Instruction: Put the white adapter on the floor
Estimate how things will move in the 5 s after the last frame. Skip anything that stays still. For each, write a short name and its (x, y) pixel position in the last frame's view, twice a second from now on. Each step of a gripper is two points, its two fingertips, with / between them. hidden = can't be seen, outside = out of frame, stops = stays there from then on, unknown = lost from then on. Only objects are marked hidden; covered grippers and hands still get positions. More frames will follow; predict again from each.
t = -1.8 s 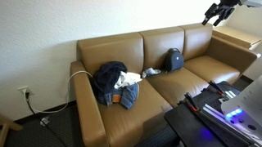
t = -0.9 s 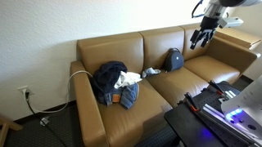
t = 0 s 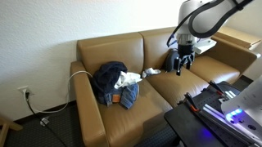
gripper: (187, 68)/(179, 74) (170, 80)/(159, 83) (164, 82)/(152, 83) (156, 86)/(145, 85) (149, 87)/(139, 85) (147, 88)/(137, 87) (143, 90)/(133, 89) (140, 90)/(135, 89) (138, 91)/(137, 91) (144, 93)/(144, 93) (146, 106)/(146, 106)

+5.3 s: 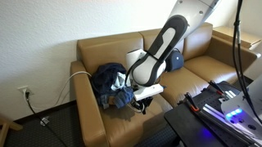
white power adapter: hidden hidden (115, 101) (109, 96) (106, 78) (105, 78) (93, 88) (77, 123) (72, 136) hidden (75, 119)
blue jeans: (117, 97) (113, 98) (119, 96) (121, 100) (122, 102) stops
white cloth: (122, 81) (123, 83) (131, 84) stops
gripper: (144, 113)/(144, 113) (133, 111)/(133, 112) (116, 102)/(115, 102) (106, 99)/(106, 99) (102, 66)/(102, 66) (104, 70)/(104, 70) (86, 88)/(86, 88) outside outside (70, 140)/(69, 140) (75, 139)/(75, 139)

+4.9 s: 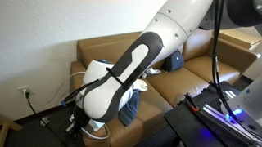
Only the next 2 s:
gripper: (74, 137)/(74, 137) (75, 139)/(75, 140) (50, 134)/(50, 134) (50, 140)/(50, 140) (72, 133)/(65, 136)

